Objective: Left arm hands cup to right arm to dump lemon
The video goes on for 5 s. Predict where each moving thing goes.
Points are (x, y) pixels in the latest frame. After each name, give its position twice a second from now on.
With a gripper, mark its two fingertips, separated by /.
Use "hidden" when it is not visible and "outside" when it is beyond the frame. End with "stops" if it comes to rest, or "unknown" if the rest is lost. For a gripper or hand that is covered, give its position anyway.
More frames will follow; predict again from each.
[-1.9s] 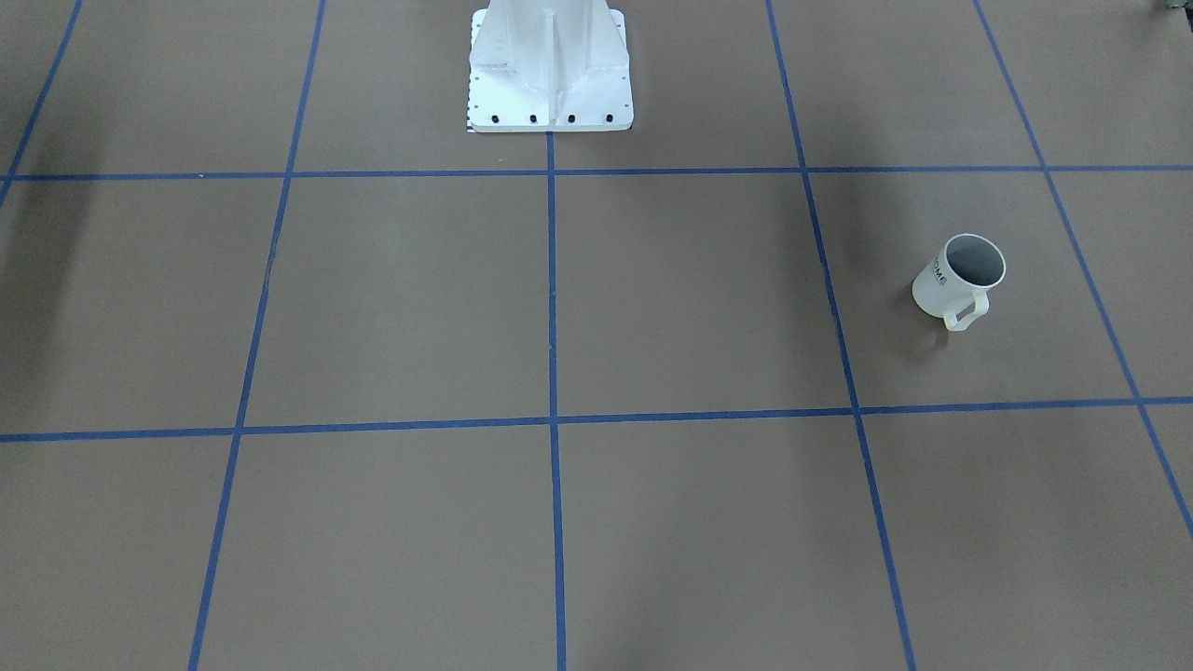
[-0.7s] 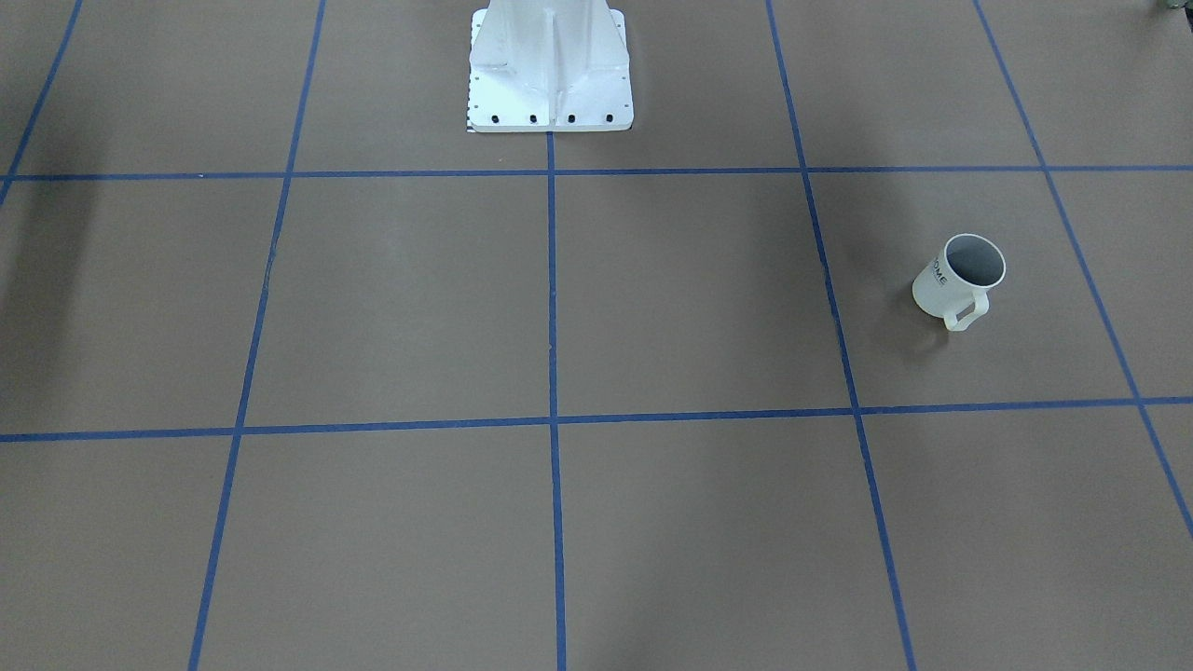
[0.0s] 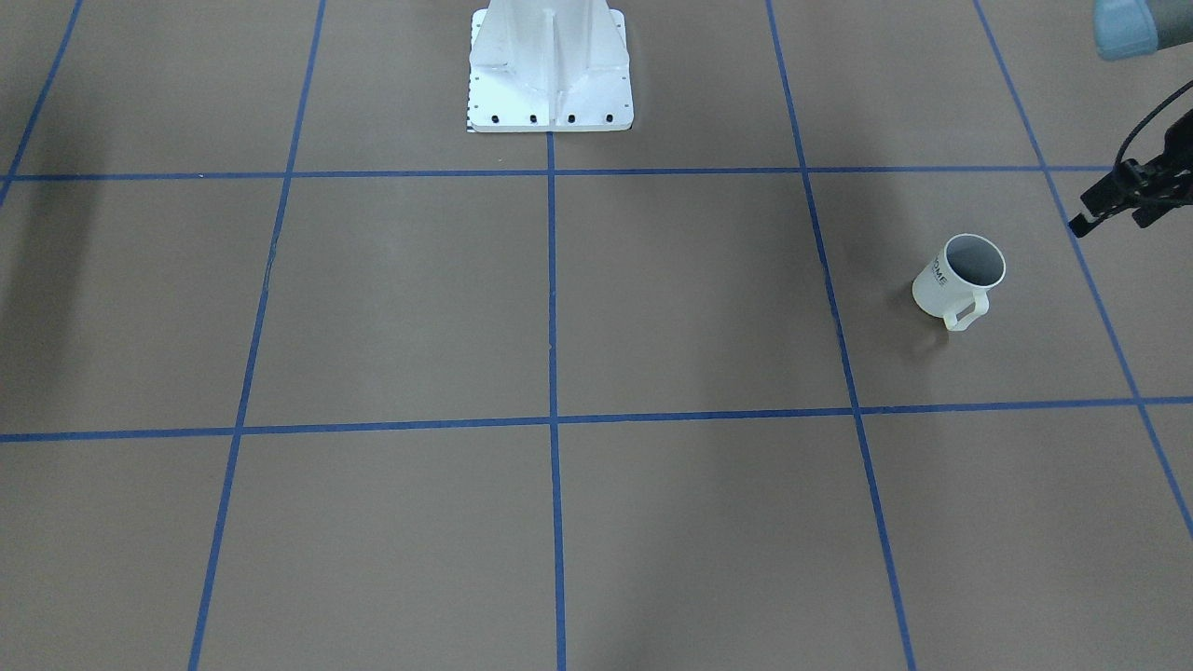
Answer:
white mug: (958, 281) (958, 281) (958, 281) (959, 276) (959, 270) (958, 262) (945, 255) (905, 255) (864, 258) (786, 280) (685, 314)
robot's left gripper: (1139, 221)/(1079, 229) (1060, 238)/(1004, 250) (1032, 250)/(977, 260) (1016, 253)/(965, 263) (985, 257)/(977, 258) (998, 235)/(995, 236) (977, 230)/(974, 231) (936, 228)/(933, 230) (861, 228)/(858, 230) (776, 250)/(773, 253) (706, 270)/(704, 273)
robot's right gripper: outside outside outside outside outside outside outside outside (13, 311)/outside (150, 311)/(62, 365) (303, 268)/(232, 330)

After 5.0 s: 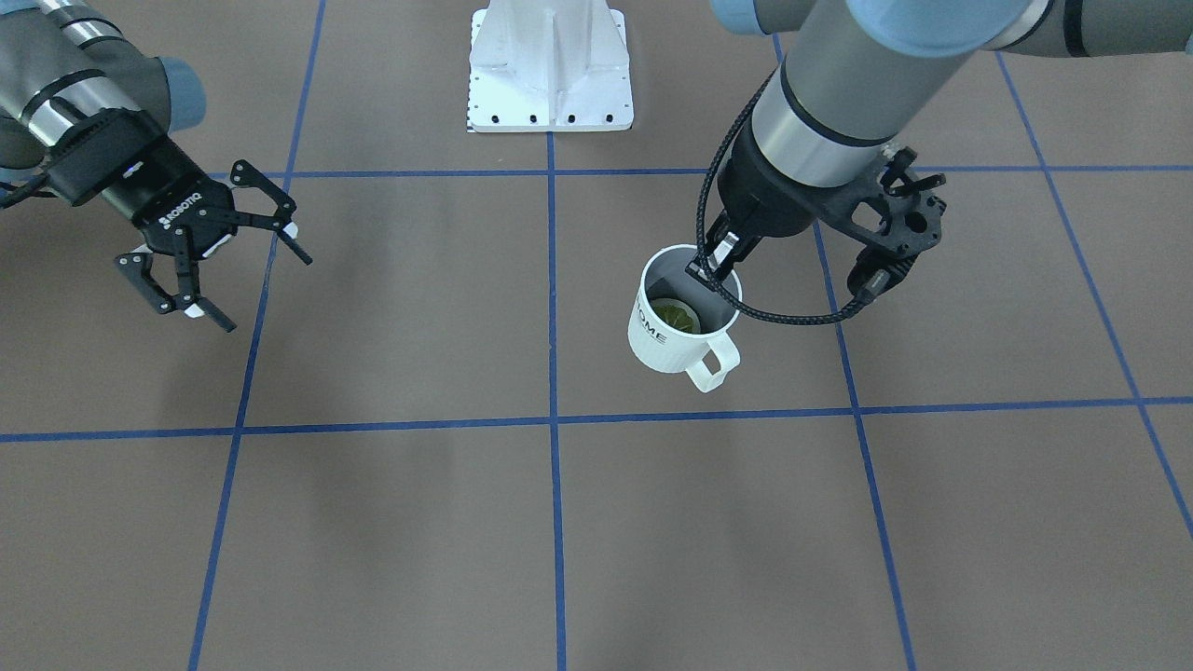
white mug: (682, 315) (630, 318) (577, 322) (523, 326) (503, 311) (485, 295) (468, 278) (455, 259) (449, 252) (444, 245) (438, 244)
yellow-green lemon: (673, 321) (619, 324) (567, 329) (514, 333) (494, 318) (476, 301) (458, 284) (445, 266) (441, 260) (436, 253) (431, 251)
robot's left gripper: (705, 271)/(702, 274) (641, 273)/(639, 277) (570, 257)/(568, 261) (534, 282)/(532, 286) (515, 271)/(513, 274) (497, 253)/(495, 256) (483, 237)/(482, 240) (472, 219)/(470, 222) (462, 205)/(460, 208) stops
robot's right gripper: (307, 267)/(236, 329) (422, 237)/(359, 295) (447, 235)/(386, 288) (472, 228)/(412, 282) (485, 230)/(426, 283) (483, 234)/(422, 287) stops

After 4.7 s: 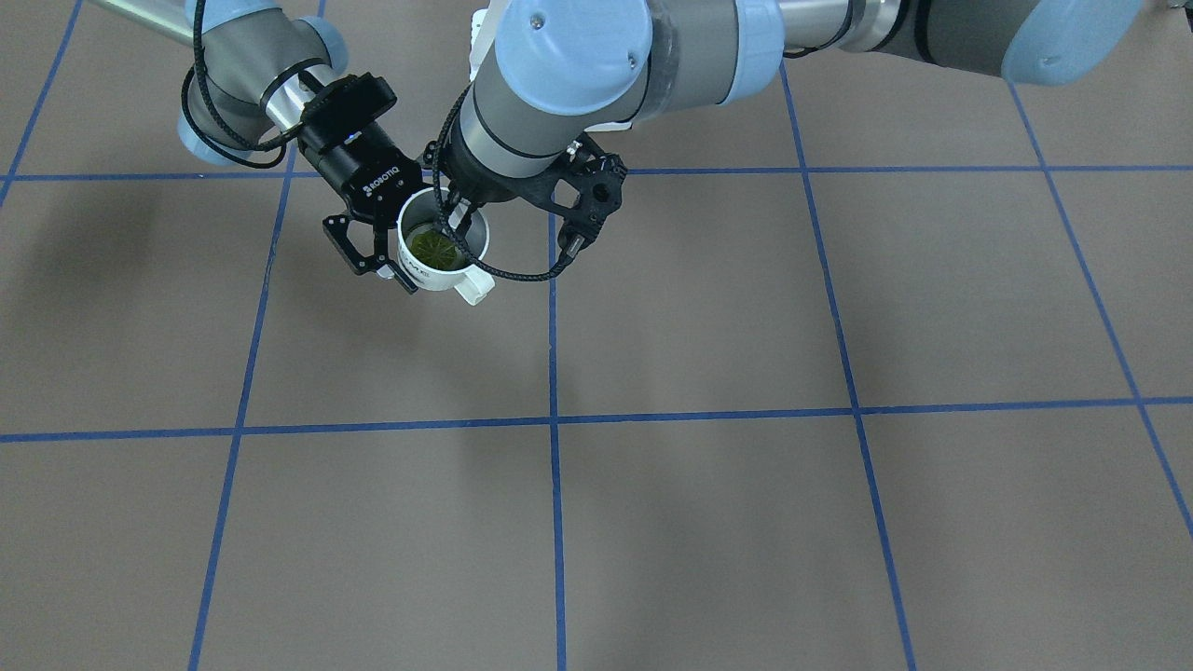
robot's left gripper: (459, 202)/(457, 206) (457, 200)/(455, 205) (472, 166)/(436, 221) (491, 167)/(447, 237) (540, 196)/(500, 273) (555, 206)/(516, 283) (580, 220)/(544, 298) (588, 224)/(552, 303) (593, 228)/(556, 306) (598, 231)/(560, 309) (605, 235)/(567, 313)
robot's right gripper: (481, 238)/(419, 289) (480, 242)/(424, 289) (479, 243)/(422, 290) (466, 250)/(409, 296) (323, 322)/(246, 360) (68, 392)/outside outside outside outside outside outside

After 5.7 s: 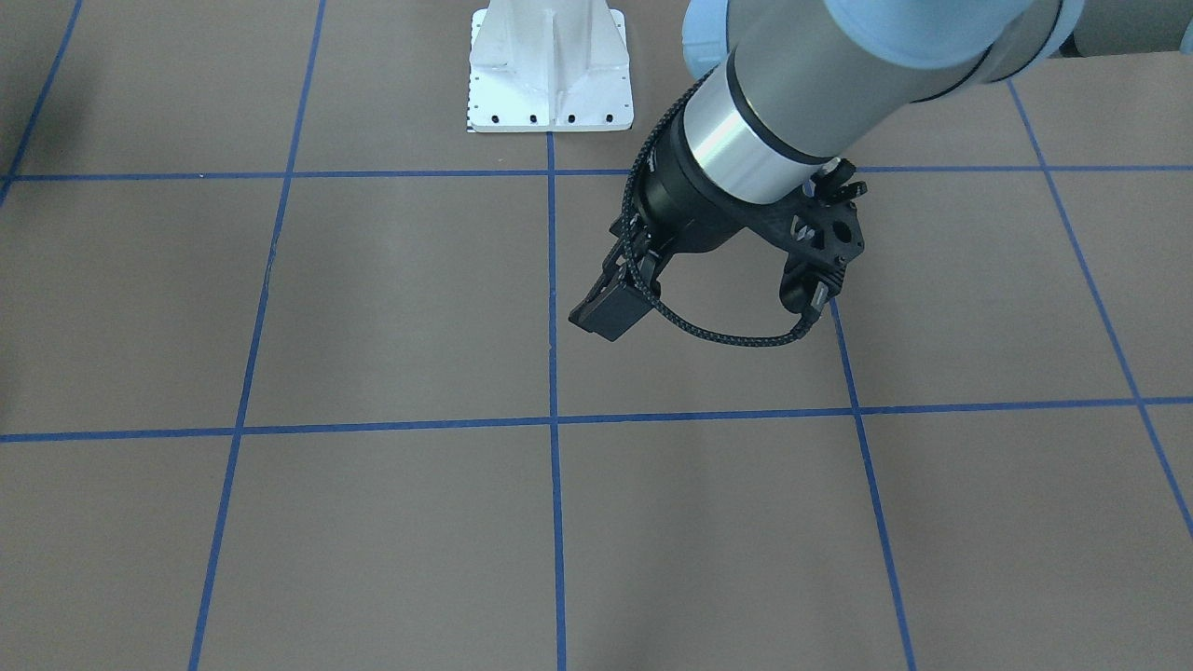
robot's left gripper: (618, 238)/(581, 318) (623, 240)/(583, 318) (629, 243)/(584, 318) (634, 247)/(587, 320) (640, 250)/(591, 323) (642, 252)/(593, 324) stops

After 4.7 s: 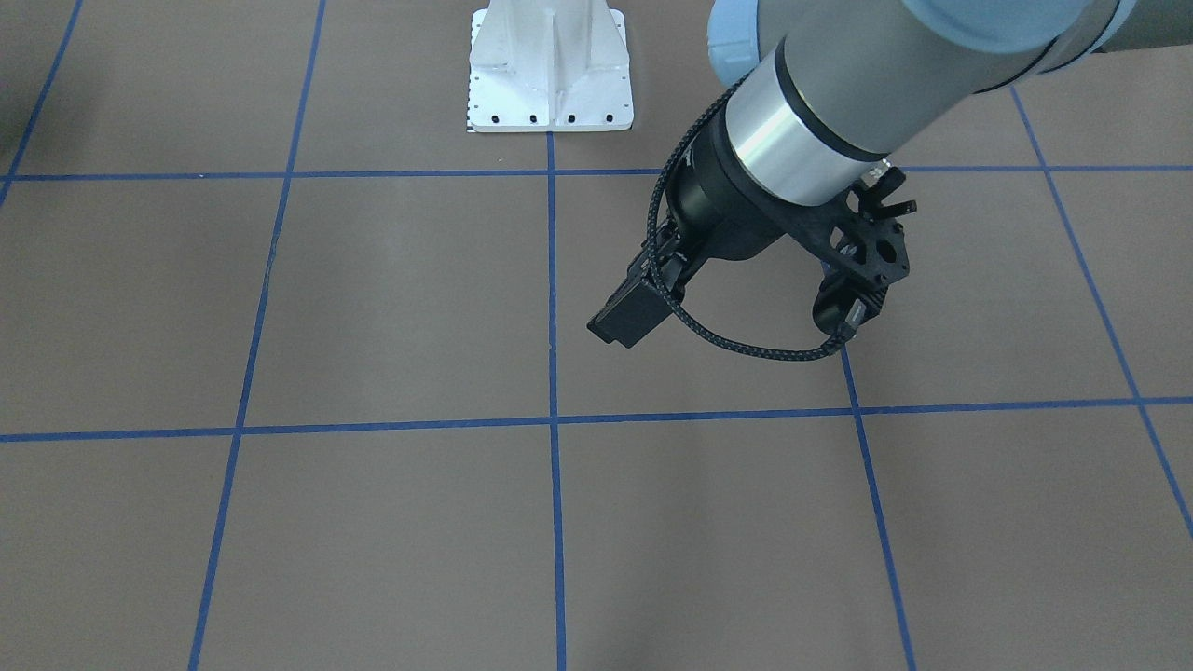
robot's left gripper: (649, 255)/(600, 328) (650, 257)/(601, 330) (651, 257)/(601, 330) (651, 257)/(601, 330) (647, 257)/(598, 329) (646, 257)/(596, 329) (646, 258)/(595, 329) (646, 258)/(595, 328) (653, 262)/(601, 332) (667, 270)/(609, 335) (689, 285)/(628, 347)

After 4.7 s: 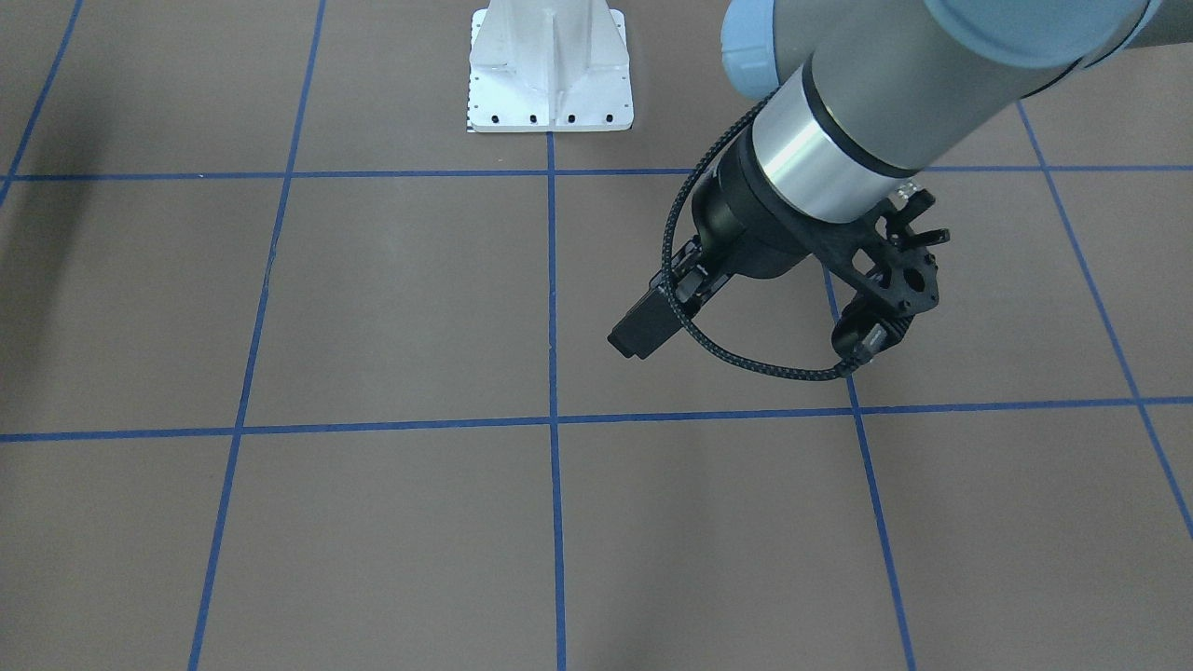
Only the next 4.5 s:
white mug: hidden hidden hidden (282, 360) (352, 331) (422, 302) (458, 279) (468, 262) stops
robot's left gripper: (679, 277)/(619, 341) (692, 291)/(630, 352) (685, 311)/(621, 368) (645, 307)/(575, 355) (614, 271)/(534, 303) (604, 249)/(523, 277) (589, 236)/(511, 259) (564, 227)/(494, 246) (549, 220)/(486, 236) (535, 221)/(484, 232)
robot's right gripper: outside outside (192, 383)/(104, 413) (353, 363)/(272, 397) (395, 354)/(312, 379) (456, 317)/(380, 340) (494, 290)/(424, 314) (504, 274)/(433, 300) stops

